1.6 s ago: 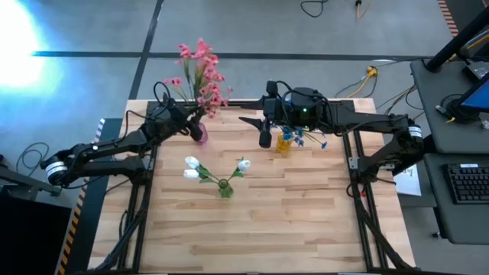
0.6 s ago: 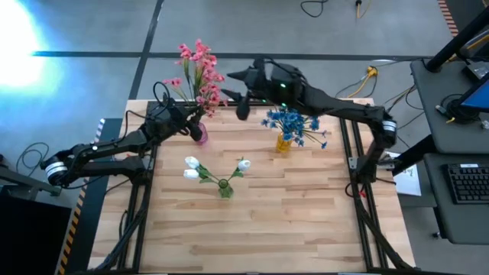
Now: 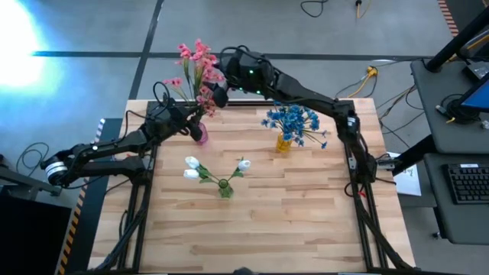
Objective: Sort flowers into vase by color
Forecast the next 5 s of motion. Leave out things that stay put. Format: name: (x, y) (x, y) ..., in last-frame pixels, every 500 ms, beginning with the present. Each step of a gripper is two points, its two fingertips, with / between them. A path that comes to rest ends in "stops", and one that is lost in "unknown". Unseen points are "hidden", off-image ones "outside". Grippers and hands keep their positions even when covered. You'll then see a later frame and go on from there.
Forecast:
robot's left gripper: (201, 108)/(203, 111) (201, 108)/(203, 111) (201, 108)/(203, 111) (201, 108)/(203, 111) (199, 106)/(204, 112) (196, 105)/(203, 114) (190, 105)/(197, 113) (188, 106)/(195, 114) (187, 106)/(194, 114) (192, 112)/(196, 121) (188, 103)/(195, 111)
robot's right gripper: (204, 82)/(213, 67) (198, 81)/(207, 66) (194, 86)/(200, 72) (195, 83)/(198, 76) (196, 80)/(196, 79) (196, 81)/(197, 80) (196, 85)/(196, 84) (197, 90)/(197, 88) (196, 95)/(196, 93) (197, 103)/(198, 95) (198, 103)/(199, 92)

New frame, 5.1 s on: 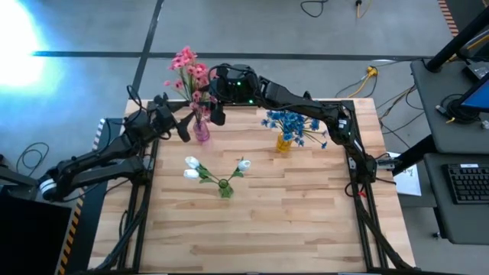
pink flower sprig: (188, 79) (188, 79) (188, 79) (189, 79) (190, 80) (192, 82) (194, 86) (195, 92) stops
robot's left gripper: (189, 102)/(196, 111) (186, 96)/(193, 104) (188, 93)/(195, 100) (191, 91)/(198, 99) (193, 90)/(196, 93) (195, 94)/(195, 94) (196, 99)/(196, 99) (194, 105)/(194, 105) (197, 109)/(197, 109) stops

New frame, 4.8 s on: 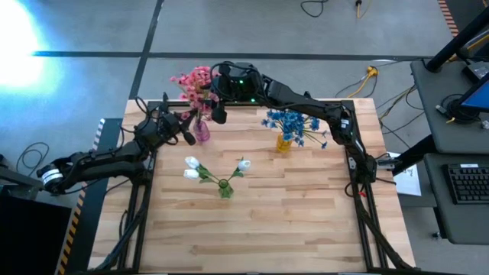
robot's left gripper: (196, 111)/(197, 112) (194, 109)/(197, 113) (189, 107)/(194, 113) (178, 103)/(184, 109) (180, 116)/(184, 123) (183, 131)/(185, 139) (182, 137)/(183, 146) (179, 136)/(181, 144) (176, 134)/(177, 143) (180, 137)/(182, 145) (186, 143)/(187, 151)
robot's right gripper: (199, 101)/(201, 89) (200, 98)/(203, 87) (202, 97)/(204, 85) (203, 95)/(206, 83) (214, 98)/(215, 85) (238, 117)/(236, 103) (264, 137)/(261, 122) (288, 135)/(287, 120) (311, 141)/(310, 127) (324, 147)/(323, 134) (320, 154)/(320, 143)

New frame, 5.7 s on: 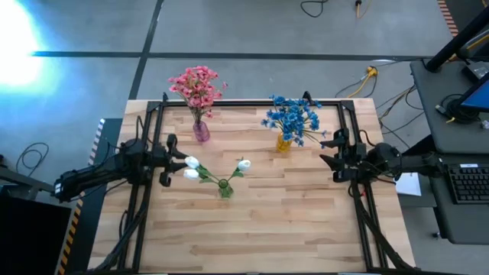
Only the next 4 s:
robot's right gripper: (314, 157)/(314, 146) (312, 176)/(310, 165) (308, 170)/(307, 159) stops

